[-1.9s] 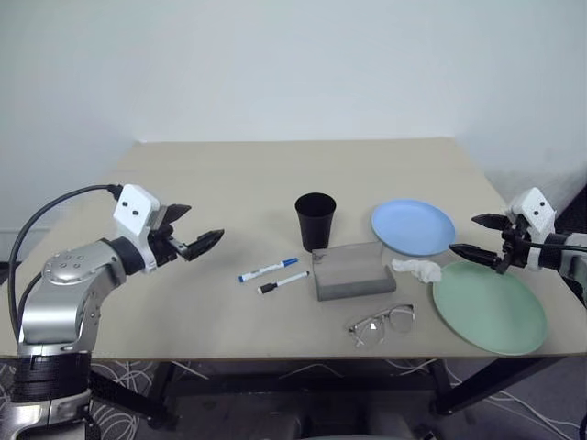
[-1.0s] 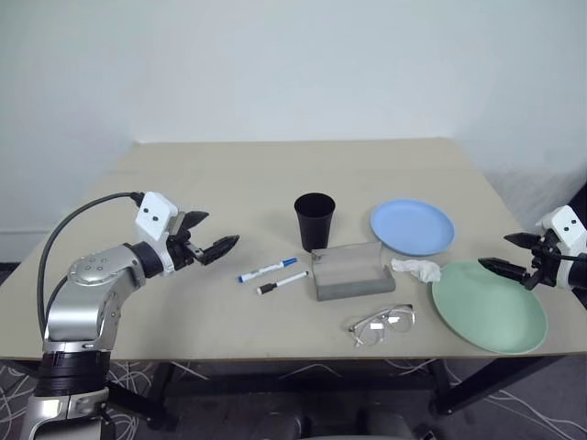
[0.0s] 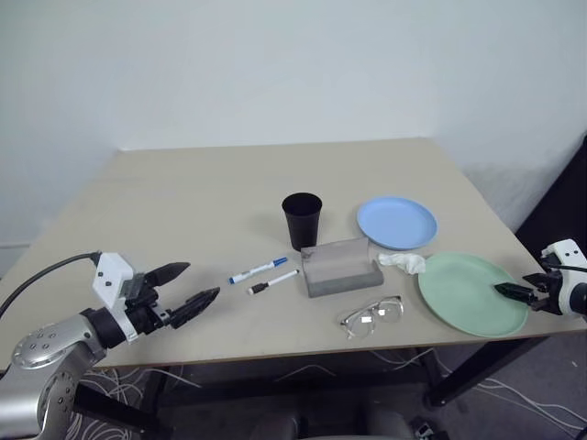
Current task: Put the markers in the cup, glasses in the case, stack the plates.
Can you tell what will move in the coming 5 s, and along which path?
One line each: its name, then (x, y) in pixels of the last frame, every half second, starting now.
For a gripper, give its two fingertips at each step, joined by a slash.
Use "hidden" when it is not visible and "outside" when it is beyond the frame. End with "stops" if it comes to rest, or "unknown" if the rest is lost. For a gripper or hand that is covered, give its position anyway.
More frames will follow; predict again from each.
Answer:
green plate: (473, 294) (468, 293) (448, 268) (422, 233) (396, 199) (386, 204) (377, 213) stops
crumpled white tissue: (404, 262) (399, 261) (396, 258) (396, 258) (395, 258) (389, 258) (387, 258) stops
clear-framed eyeglasses: (372, 317) (369, 316) (366, 315) (364, 316) (361, 317) (356, 318) stops
gray glasses case: (339, 268) (337, 267) (334, 267) (331, 268) (327, 269) (321, 270) stops
black-capped marker: (273, 281) (270, 281) (267, 282) (263, 284) (260, 285) (253, 289) stops
blue-capped marker: (258, 270) (255, 270) (251, 271) (247, 273) (243, 274) (236, 278) stops
left gripper: (191, 264)/(220, 288) (170, 267)/(203, 288) (168, 256)/(201, 276) (174, 246)/(207, 267) (180, 236)/(213, 257) (178, 238)/(213, 258) (180, 238)/(215, 257) (184, 235)/(218, 254) stops
right gripper: (522, 277)/(493, 286) (507, 275)/(497, 275) (488, 252)/(482, 250) (461, 220)/(456, 218) (435, 189)/(430, 186) (419, 193)/(413, 191) (408, 199)/(402, 193) (409, 212)/(391, 226) (404, 237)/(386, 258) (393, 247)/(377, 266) (391, 254)/(384, 262)

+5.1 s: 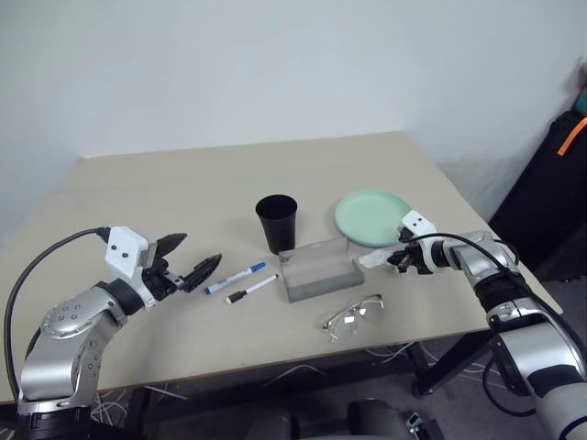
crumpled white tissue: (382, 258) (373, 204) (376, 205) (373, 225) stops
clear-framed eyeglasses: (354, 317) (351, 316) (353, 319) (353, 319) (353, 318) (354, 318) (355, 318) (356, 318) (354, 314) (354, 313) (346, 287)
left gripper: (187, 235)/(222, 254) (187, 233)/(222, 253) (189, 231)/(223, 251) (198, 225)/(232, 246) (271, 222)/(299, 248) (325, 256)/(348, 285) (342, 281)/(356, 311) (349, 293)/(363, 317) (350, 303)/(356, 311) (349, 304)/(354, 309) (342, 279)/(346, 283)
right gripper: (392, 256)/(386, 260) (382, 201)/(376, 205) (383, 205)/(378, 209) (390, 190)/(374, 212) (410, 181)/(391, 205) (415, 192)/(403, 223) (416, 221)/(416, 260) (417, 234)/(424, 276) (417, 235)/(424, 278) (416, 233)/(422, 276) (413, 230)/(420, 273)

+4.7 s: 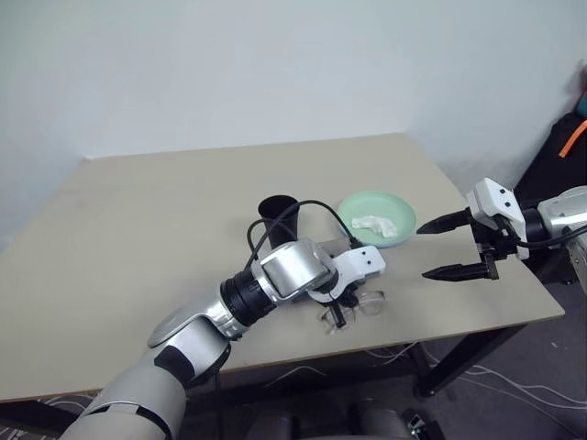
clear-framed eyeglasses: (353, 310) (341, 273) (331, 257) (327, 270) (327, 277) (327, 279) (327, 280) (327, 280) (327, 280) hidden hidden
gray glasses case: (321, 270) (323, 270) (323, 270) (323, 271) (325, 273) (323, 273) (323, 273) (323, 274) (324, 278) (325, 281) (325, 284)
left gripper: (349, 302)/(354, 306) (337, 263)/(341, 268) (326, 247)/(330, 252) (321, 263)/(324, 268) (321, 268)/(328, 280) (328, 241)/(337, 252) (320, 221)/(326, 236) (320, 229)/(325, 243) (322, 244)/(328, 255) (311, 239)/(319, 255) (296, 228)/(307, 252)
right gripper: (415, 232)/(422, 275) (412, 228)/(418, 271) (410, 226)/(415, 269) (409, 226)/(414, 268) (408, 225)/(412, 268) (406, 225)/(410, 267) stops

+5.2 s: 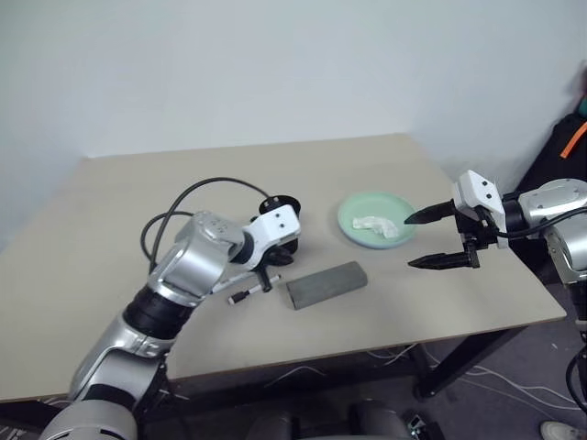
black-capped marker: (254, 289) (254, 289) (255, 289) (256, 289) (256, 289) (254, 286) (263, 261) (278, 220) (293, 179) (292, 187) (286, 211)
left gripper: (279, 234)/(293, 260) (272, 248)/(284, 274) (265, 262)/(274, 287) (260, 277)/(267, 302) (260, 280)/(265, 305) (257, 282)/(261, 291) (265, 257)/(269, 262) (280, 215)/(284, 220) (294, 174)/(299, 179) (281, 173)/(290, 183) (258, 182)/(271, 201)
right gripper: (404, 222)/(407, 264) (401, 222)/(405, 264) (397, 223)/(402, 264) (396, 224)/(400, 265) (395, 227)/(400, 268) (395, 227)/(399, 269) (395, 222)/(398, 263) (395, 214)/(397, 255) (395, 205)/(396, 246) (402, 191)/(399, 231) (403, 188)/(400, 228)

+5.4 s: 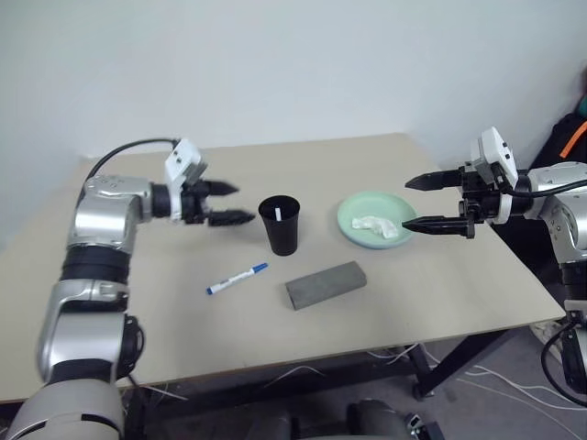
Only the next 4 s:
blue-capped marker: (237, 279) (242, 277) (244, 276) (258, 269) (297, 184) (295, 183) (290, 223) (282, 225) (286, 223)
left gripper: (239, 189)/(256, 216) (234, 236)/(244, 256) (243, 255)/(250, 268) (263, 263)/(267, 270) (298, 178)/(305, 184) (296, 174)/(303, 179) (289, 186)/(305, 195) (260, 172)/(282, 198) (189, 184)/(216, 210)

